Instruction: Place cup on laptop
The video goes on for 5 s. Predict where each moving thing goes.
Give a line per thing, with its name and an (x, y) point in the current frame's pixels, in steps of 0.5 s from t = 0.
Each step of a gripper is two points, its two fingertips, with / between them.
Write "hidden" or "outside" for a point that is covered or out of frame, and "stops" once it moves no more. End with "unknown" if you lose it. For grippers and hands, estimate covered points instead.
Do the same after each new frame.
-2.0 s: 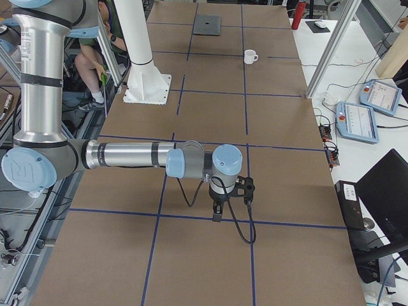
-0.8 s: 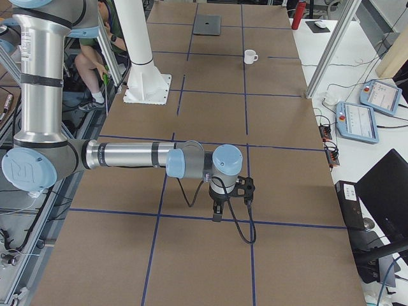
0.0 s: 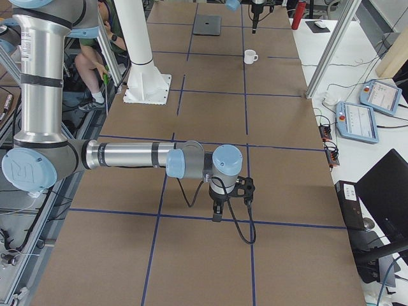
white cup: (251, 57) (251, 57) (251, 57) (251, 57) (252, 53) (253, 47) (255, 41) (243, 31) (227, 20) (216, 15) (211, 17)
right gripper: (254, 34)/(254, 32) (259, 47)/(259, 45) (258, 54)/(258, 52) (256, 60)/(256, 58) (257, 59)/(257, 57) (259, 52)/(259, 50) (262, 45)/(262, 44) (250, 35)/(250, 34) (233, 24)/(233, 23) (222, 19)/(222, 18) (217, 20)/(217, 18)

